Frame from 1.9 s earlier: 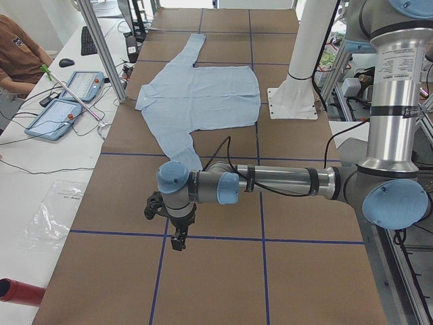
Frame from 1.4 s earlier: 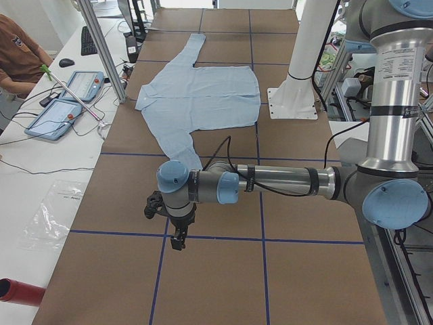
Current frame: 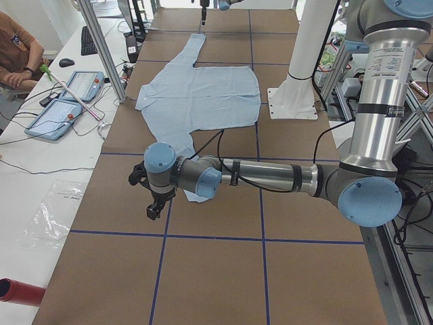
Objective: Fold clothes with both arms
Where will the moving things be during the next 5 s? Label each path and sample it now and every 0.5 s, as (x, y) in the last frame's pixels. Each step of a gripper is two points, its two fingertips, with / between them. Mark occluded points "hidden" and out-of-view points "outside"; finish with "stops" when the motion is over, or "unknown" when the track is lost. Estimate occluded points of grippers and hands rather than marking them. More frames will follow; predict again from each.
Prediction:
robot's right gripper: (204, 25)/(204, 20) (202, 34)/(202, 29) (203, 36)/(203, 32) (203, 37)/(202, 33) (203, 38)/(203, 36) (201, 36)/(201, 36) (192, 34)/(192, 34) (181, 36)/(181, 36) (178, 49)/(178, 49) (179, 70)/(179, 70) (181, 92)/(181, 92)

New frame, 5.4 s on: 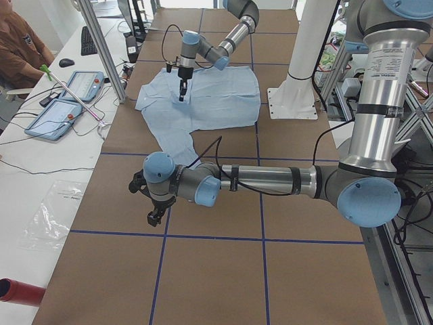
robot's left gripper: (159, 221)/(173, 202) (157, 221)/(171, 201) (160, 214)/(170, 193) (182, 209)/(187, 189) (194, 200)/(196, 181) (194, 200)/(196, 184) (198, 200)/(199, 187) (198, 201)/(200, 188) (200, 204)/(201, 192) stops
robot's right gripper: (182, 102)/(182, 101) (185, 108)/(184, 103) (187, 99)/(186, 92) (188, 79)/(188, 71) (191, 65)/(190, 57) stops

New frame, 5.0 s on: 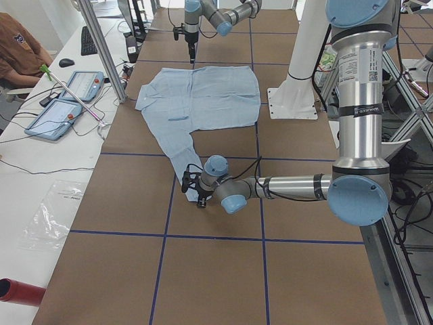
light blue shirt: (194, 110) (194, 109) (194, 109) (194, 108) (194, 105) (195, 102) (196, 100) stops
robot's left gripper: (199, 205)/(200, 194) (199, 204)/(200, 195) (199, 196)/(199, 195) (196, 165)/(196, 165) (184, 117)/(184, 117) (178, 83)/(178, 83) (173, 60)/(173, 60) (178, 59)/(178, 59) (184, 58)/(184, 58) (183, 63)/(183, 63) (191, 63)/(190, 59)
robot's right gripper: (193, 64)/(191, 55) (193, 64)/(192, 55) (193, 63)/(192, 55) (199, 59)/(197, 51) (204, 52)/(203, 44) stops

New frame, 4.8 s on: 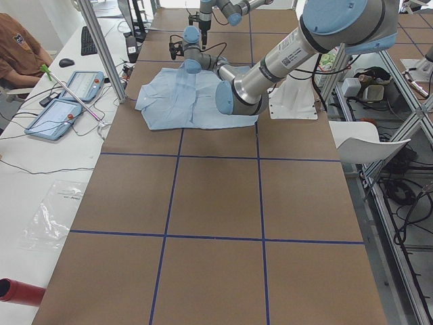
robot's left gripper: (187, 63)/(187, 62) (193, 66)/(192, 54) (192, 79)/(191, 64) (202, 87)/(200, 71) (211, 86)/(210, 70) (212, 85)/(211, 69) (212, 84)/(211, 68) (212, 83)/(211, 67) (212, 84)/(211, 68) (214, 88)/(213, 72) (238, 107)/(236, 93)
robot's right gripper: (204, 50)/(204, 42) (205, 50)/(204, 42) (207, 51)/(207, 45) (222, 61)/(222, 54) (237, 67)/(236, 60) (241, 70)/(241, 63) (245, 69)/(244, 64) (245, 70)/(245, 65) stops

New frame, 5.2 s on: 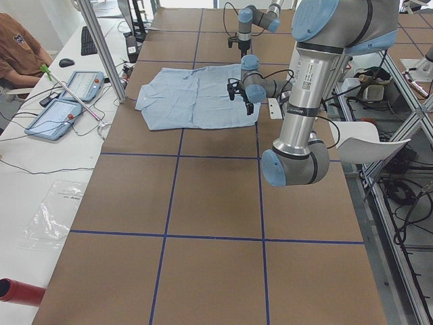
robot's left gripper: (249, 115)/(245, 102) (254, 124)/(251, 113) (254, 126)/(251, 118) (253, 126)/(251, 120) (252, 126)/(251, 122) (252, 123)/(252, 123) (247, 119)/(247, 119) (242, 118)/(242, 118) (241, 117)/(241, 117) (236, 114)/(236, 114) (234, 111)/(234, 111)
robot's right gripper: (244, 68)/(244, 67) (241, 66)/(241, 66) (241, 66)/(241, 66) (241, 66)/(241, 66) (240, 66)/(240, 66) (238, 65)/(238, 65) (234, 63)/(234, 63) (230, 60)/(230, 60) (230, 59)/(230, 59) (229, 58)/(229, 58) (228, 56)/(228, 56)

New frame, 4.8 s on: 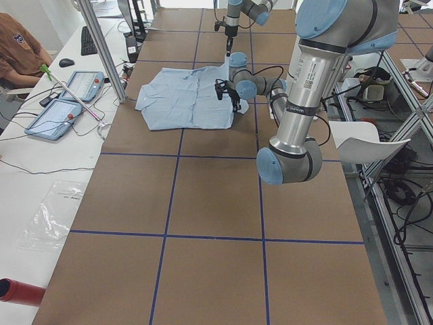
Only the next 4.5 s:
light blue shirt: (191, 97) (187, 97) (182, 97) (178, 98) (174, 99) stops
robot's left gripper: (235, 112)/(235, 112) (226, 107)/(226, 107) (206, 101)/(206, 101) (191, 101)/(191, 101) (173, 108)/(173, 108) (160, 115)/(160, 115) (159, 116)/(158, 114) (160, 119)/(157, 106) (160, 116)/(157, 102) (161, 114)/(157, 100)
robot's right gripper: (229, 57)/(229, 57) (219, 54)/(219, 54) (200, 55)/(200, 55) (182, 54)/(182, 54) (173, 57)/(173, 57) (169, 58)/(169, 58) (168, 60)/(169, 59) (169, 62)/(174, 57) (181, 67)/(185, 61) (189, 71)/(192, 65)

